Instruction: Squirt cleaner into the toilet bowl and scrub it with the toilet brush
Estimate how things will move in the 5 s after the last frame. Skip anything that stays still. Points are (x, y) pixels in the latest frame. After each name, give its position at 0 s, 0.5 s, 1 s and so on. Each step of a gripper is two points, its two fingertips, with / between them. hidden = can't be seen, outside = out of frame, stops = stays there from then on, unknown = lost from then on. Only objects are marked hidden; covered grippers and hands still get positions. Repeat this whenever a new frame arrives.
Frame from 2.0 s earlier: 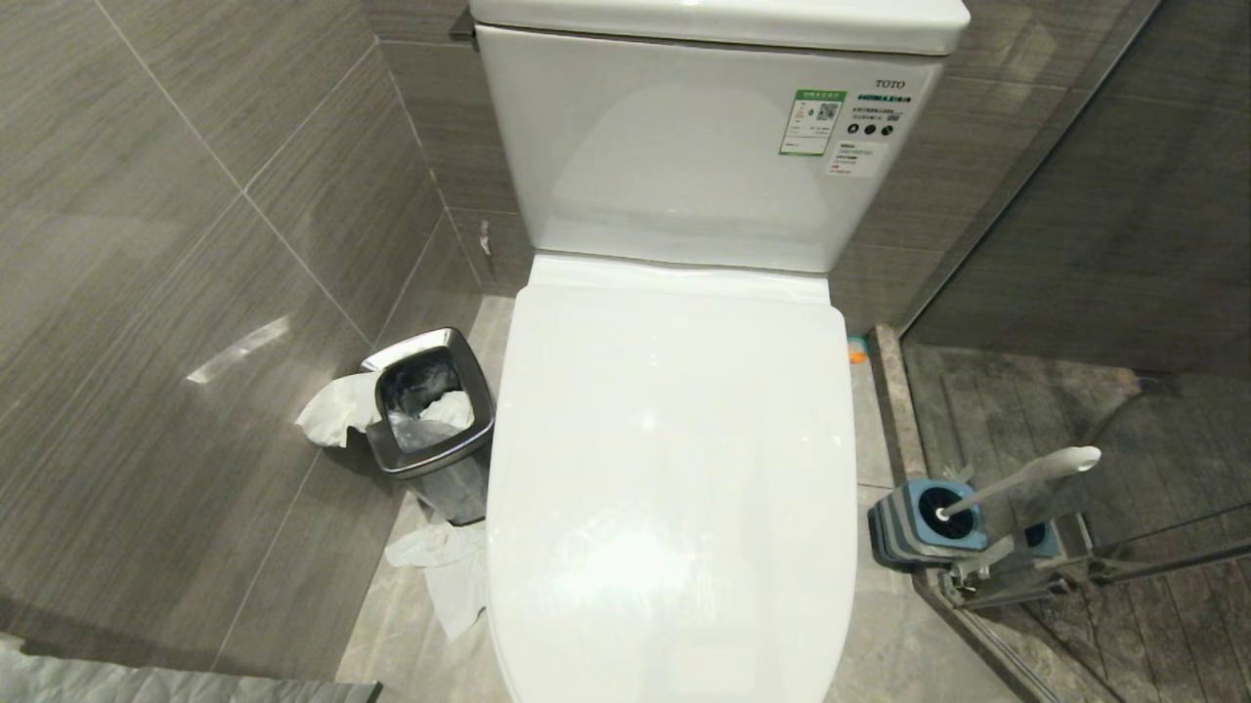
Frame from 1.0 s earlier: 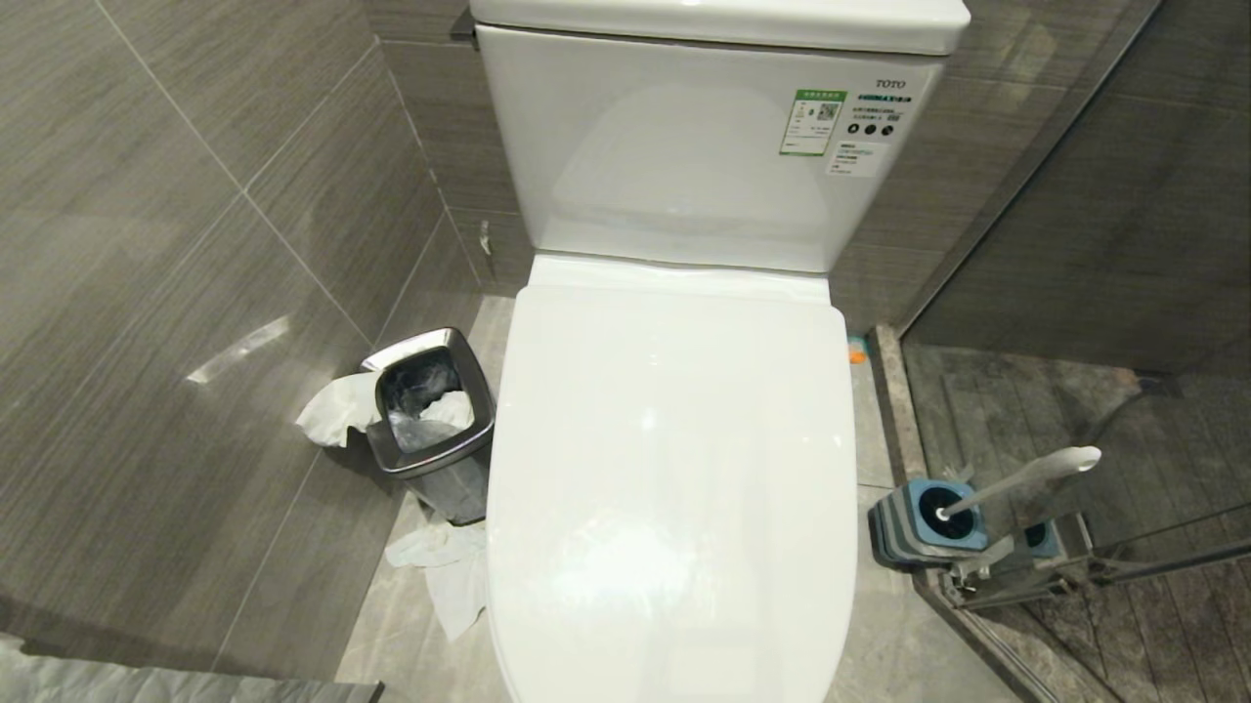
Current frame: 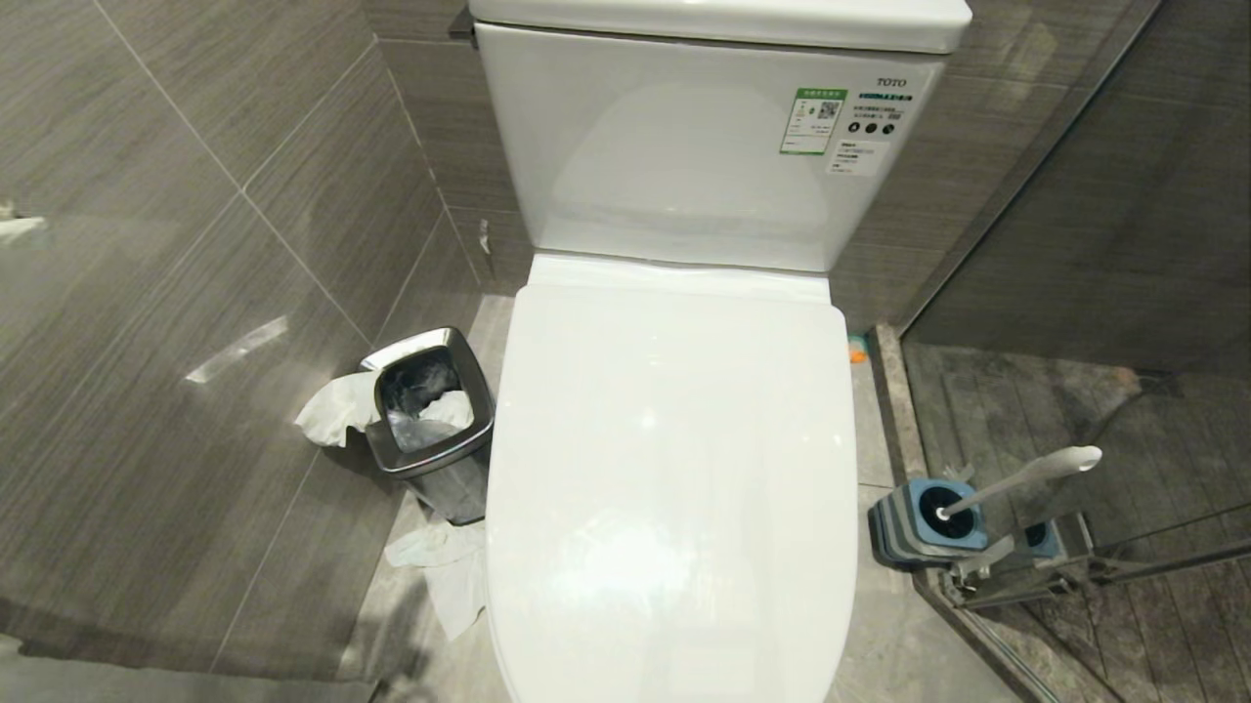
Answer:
gripper with white-wrapped fingers: (45, 225)/(14, 209) (270, 268)/(252, 253) (337, 309)/(323, 299) (392, 349)/(381, 346) (408, 385)/(398, 383) (415, 421)/(403, 417) (421, 457)/(409, 453) (424, 504)/(414, 497) (424, 531)/(414, 524) (420, 542)/(411, 536) (414, 552)/(407, 545)

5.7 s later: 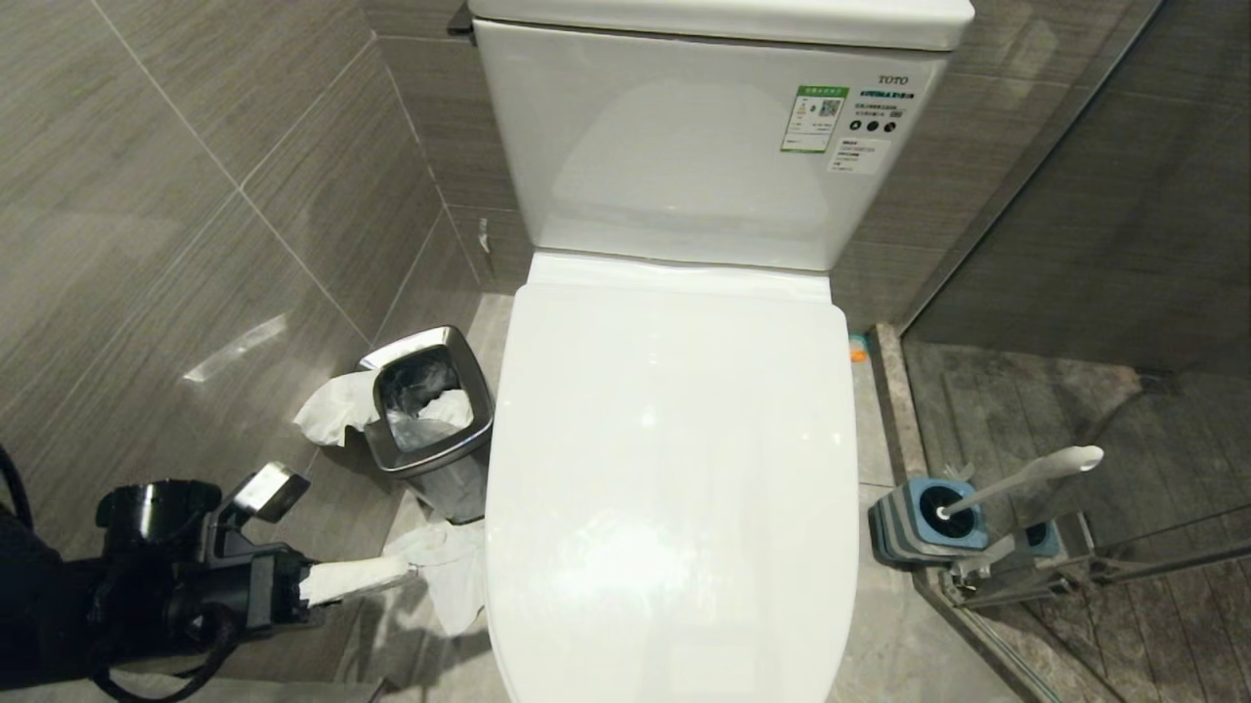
gripper with white-wrapped fingers: (407, 566)/(401, 558) (427, 590)/(439, 591) (453, 601)/(461, 603) (475, 611)/(484, 621) (497, 622)/(505, 631) (520, 632)/(526, 638) (524, 662)/(528, 650) (506, 660)/(518, 644) (494, 625)/(515, 622) (484, 582)/(514, 596) (474, 539)/(512, 570)

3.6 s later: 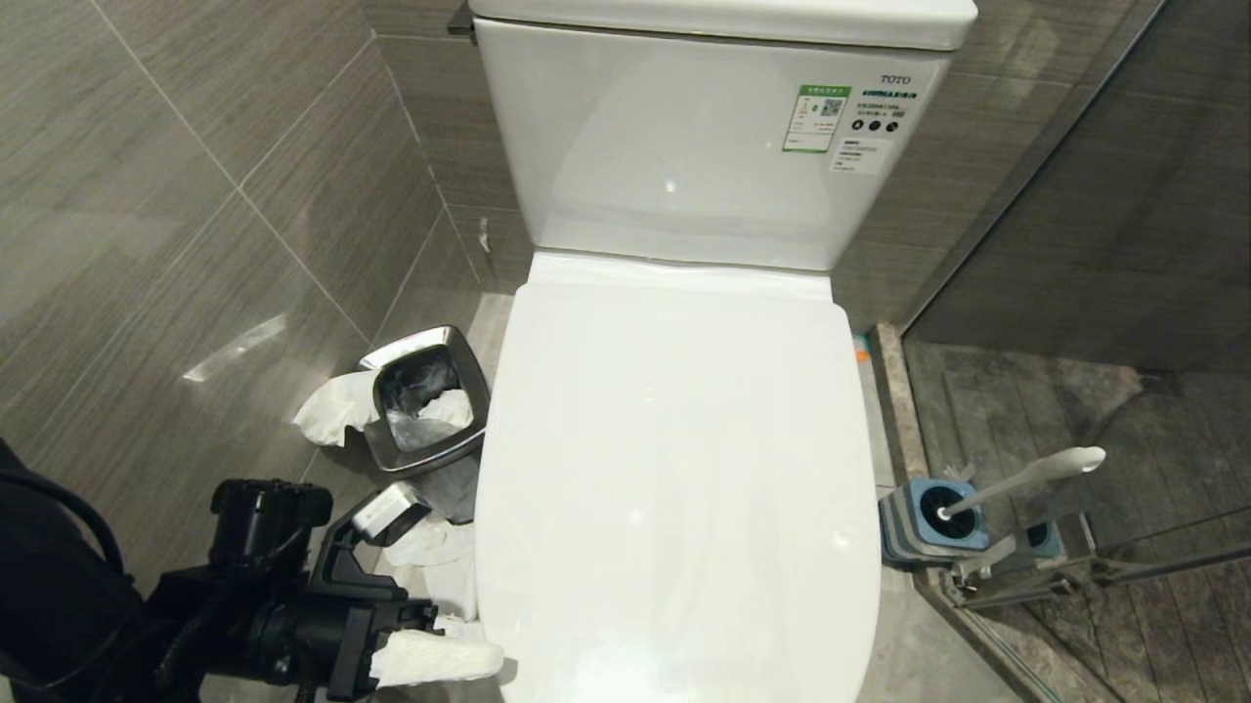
white toilet lid: (678, 519) (683, 517) (688, 515) (693, 512) (701, 479) (716, 411) (721, 368) (723, 331) (727, 264) (732, 183) (734, 134)
white toilet seat: hidden hidden hidden (693, 538) (701, 510) (714, 451) (721, 409) (723, 368) (728, 295) (732, 209) (734, 154)
gripper with white-wrapped fingers: (502, 660)/(516, 642) (492, 617)/(515, 617) (482, 573)/(513, 591) (473, 526)/(512, 561) (469, 425)/(516, 489) (432, 310)/(513, 432) (380, 235)/(506, 409) (379, 167)/(521, 379) (407, 71)/(544, 312) (428, 10)/(557, 223) (463, 0)/(568, 114)

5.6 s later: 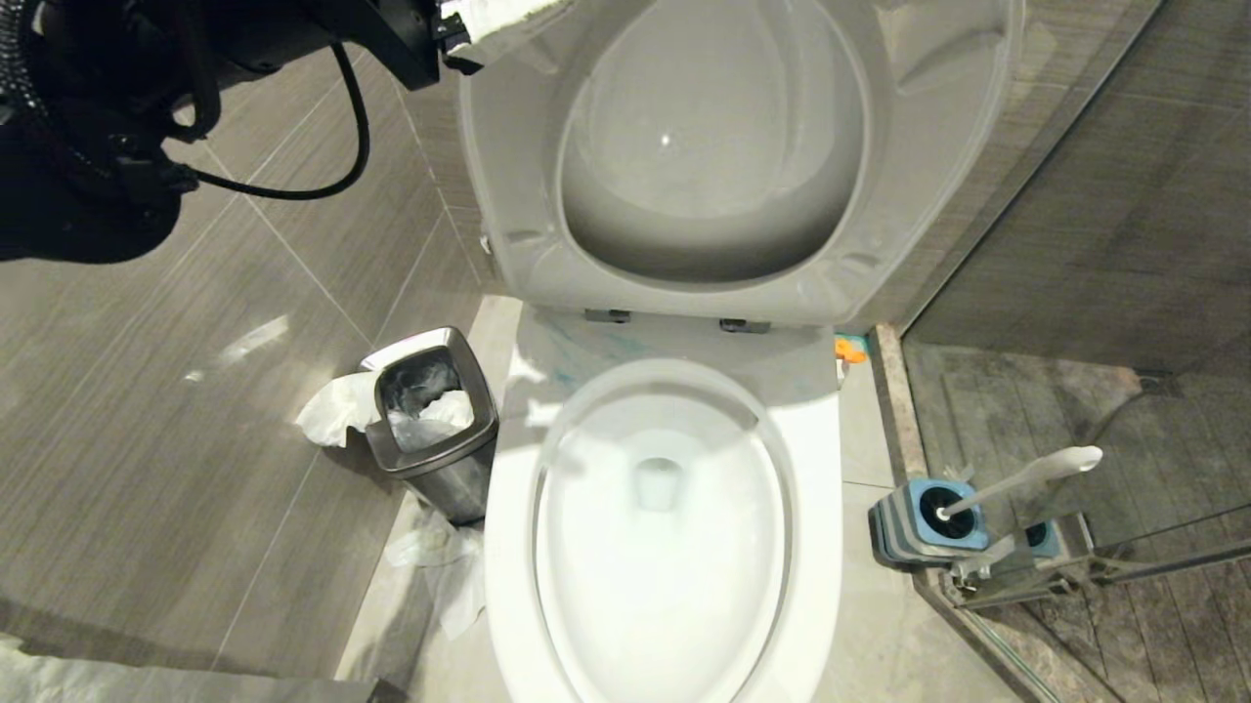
gripper with white-wrapped fingers: (522, 0)/(586, 0) (573, 0)/(594, 4) (592, 0)/(584, 33) (593, 0)/(586, 62) (597, 2)/(586, 86) (592, 0)/(584, 84) outside outside outside outside outside

